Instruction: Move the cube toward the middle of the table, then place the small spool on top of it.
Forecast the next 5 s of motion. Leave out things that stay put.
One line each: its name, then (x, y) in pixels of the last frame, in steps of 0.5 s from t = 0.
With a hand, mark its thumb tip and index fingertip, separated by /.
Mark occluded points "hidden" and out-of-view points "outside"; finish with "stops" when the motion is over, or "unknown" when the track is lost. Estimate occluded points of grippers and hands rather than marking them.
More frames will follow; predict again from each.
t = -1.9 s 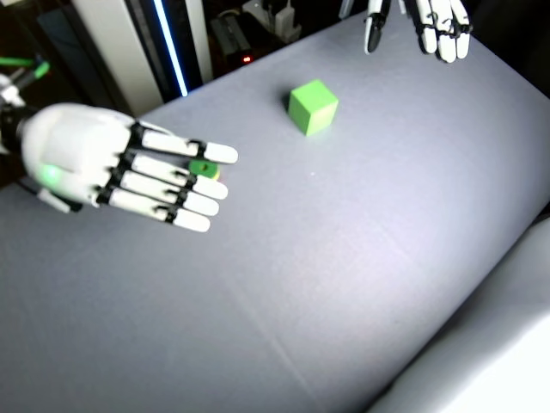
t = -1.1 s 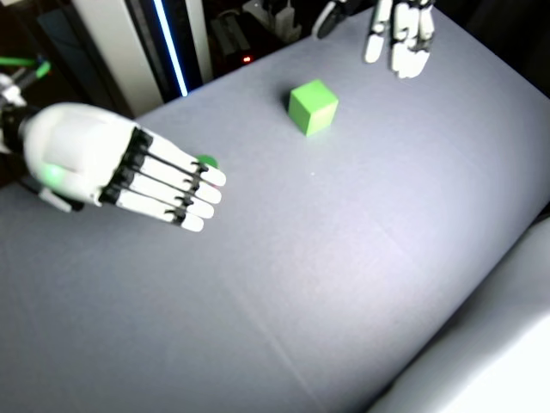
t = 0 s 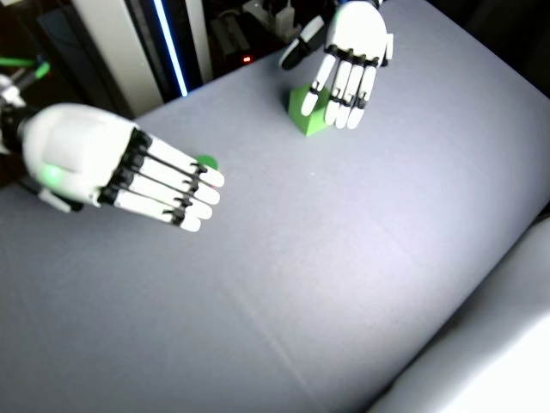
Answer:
green cube: (313, 107) (315, 105) (359, 126) (354, 151) (337, 166) (339, 171) stops
left robot hand: (180, 159)/(223, 182) (180, 159)/(223, 182) (180, 161)/(223, 184) (180, 162)/(223, 185) (181, 162)/(223, 185) (181, 162)/(224, 185) (185, 157)/(226, 175) (198, 145)/(235, 143) (199, 153)/(228, 155) (203, 157)/(232, 163) (201, 158)/(227, 163)
right robot hand: (283, 68)/(306, 114) (303, 81)/(313, 116) (346, 104)/(365, 135) (341, 131)/(359, 161) (325, 147)/(342, 181) (325, 151)/(348, 191) (326, 123)/(365, 165) (342, 65)/(397, 91) (354, 44)/(418, 61) (359, 41)/(426, 54) (359, 41)/(428, 54)

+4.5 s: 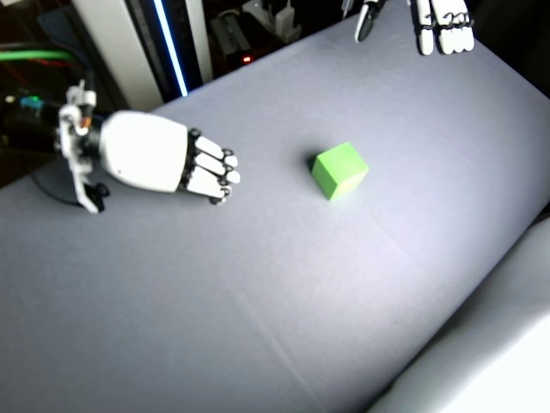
left robot hand: (203, 157)/(232, 163) (201, 158)/(227, 163) (200, 159)/(223, 164) (198, 159)/(218, 165) (246, 151)/(265, 155) (293, 142)/(312, 146) (322, 139)/(342, 140) (339, 142)/(360, 142) (340, 148)/(362, 150) (341, 148)/(365, 147) (334, 140)/(370, 136)

